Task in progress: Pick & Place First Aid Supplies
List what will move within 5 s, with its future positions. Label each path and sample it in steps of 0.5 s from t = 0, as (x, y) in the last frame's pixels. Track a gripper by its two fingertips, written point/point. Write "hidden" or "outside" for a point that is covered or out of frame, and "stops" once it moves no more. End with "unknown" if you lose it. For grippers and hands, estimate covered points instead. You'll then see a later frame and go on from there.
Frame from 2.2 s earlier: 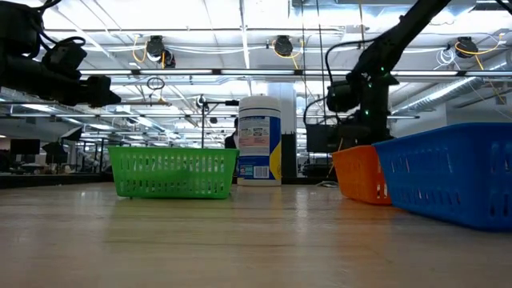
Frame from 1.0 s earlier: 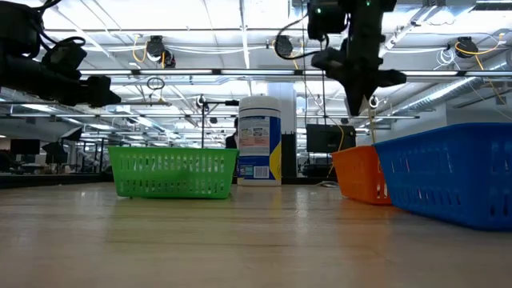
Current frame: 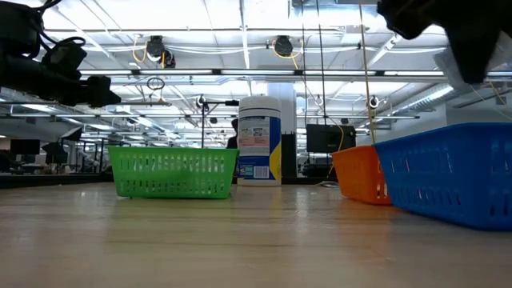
robot's right gripper: (472, 83)/(472, 83) (507, 162)/(507, 162) (503, 156)/outside (476, 110)/(464, 127) (409, 114)/(390, 123) (348, 137)/(344, 138) (340, 139)/(342, 138) (339, 157)/(344, 156) (335, 182)/(339, 180) (343, 184)/(343, 184) (348, 166)/(348, 166)

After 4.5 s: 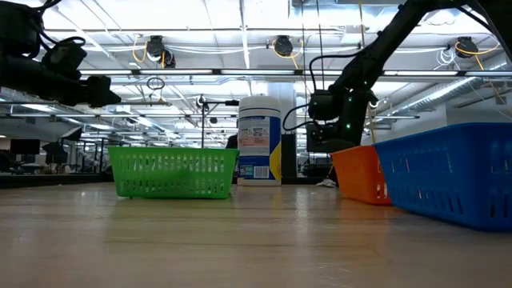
tan wrapped bandage: hidden hidden (346, 139) (361, 115) (414, 83) hidden hidden hidden hidden hidden hidden
robot's right gripper: (343, 184)/(343, 184) (348, 166)/(348, 166) (353, 134)/(353, 134) (359, 110)/(359, 110) (413, 82)/(413, 82) (480, 58)/(480, 58) (481, 146)/(480, 147) (465, 127)/(453, 140) (411, 97)/(388, 110) (347, 128)/(345, 131) (346, 135)/(351, 135)

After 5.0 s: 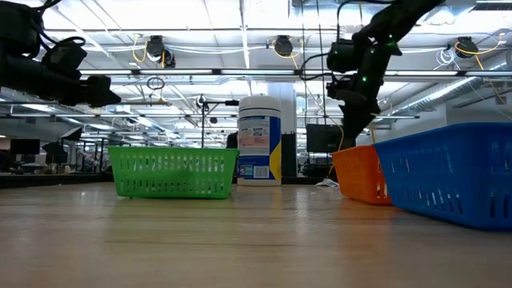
white printed packet: (328, 183) (328, 183) (328, 183) (328, 183) (327, 183) (326, 183) hidden (352, 129) (361, 108) hidden hidden
robot's right gripper: (346, 135)/(351, 135) (342, 140)/(349, 140) (329, 149)/(337, 150) (329, 175)/(338, 175) (329, 181)/(335, 181) (333, 180)/(333, 180) (343, 147)/(343, 147) (360, 126)/(360, 126) (365, 108)/(365, 108) (418, 73)/(418, 73) (462, 97)/(462, 97)

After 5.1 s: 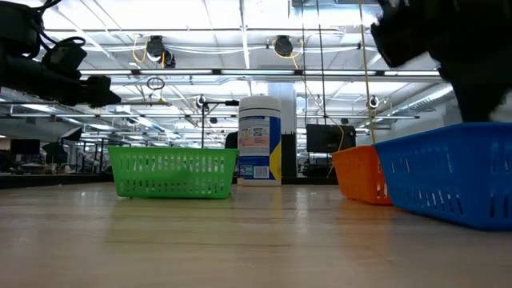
robot's right gripper: (472, 125)/(472, 125) outside (482, 92)/(483, 112) (374, 46)/(371, 75) (332, 97)/(344, 107) (357, 118)/(374, 120) (371, 134)/(389, 132) (369, 139)/(387, 137) (375, 169)/(393, 167) (374, 181)/(392, 179) (380, 181)/(381, 181)

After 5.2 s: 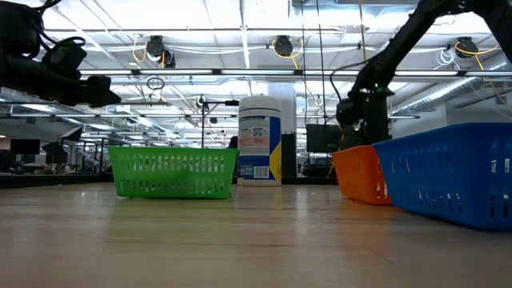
small white packet: hidden (379, 130) (377, 102) (422, 40) hidden hidden hidden hidden hidden hidden hidden
robot's right gripper: (381, 174)/(381, 174) (383, 131)/(383, 131) (378, 107)/(379, 107) (404, 65)/(405, 65) (469, 25)/(469, 25) (478, 141)/(478, 141) (468, 131)/(471, 142) (384, 71)/(394, 94) (347, 80)/(358, 94) (365, 107)/(379, 113) (371, 129)/(389, 131)

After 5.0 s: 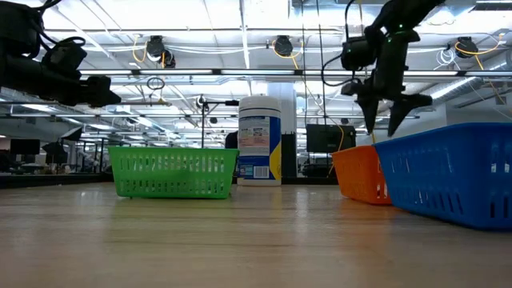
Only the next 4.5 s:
tan wrapped bandage: hidden hidden hidden hidden hidden (386, 127) (398, 107) (437, 96) (496, 91) hidden
robot's right gripper: (371, 129)/(389, 131) (379, 163)/(399, 163) (386, 181)/(407, 180) (393, 186)/(405, 185) (401, 170)/(401, 170) (382, 123)/(382, 123) (385, 111)/(385, 111) (446, 78)/(446, 78) (498, 93)/(498, 93) outside

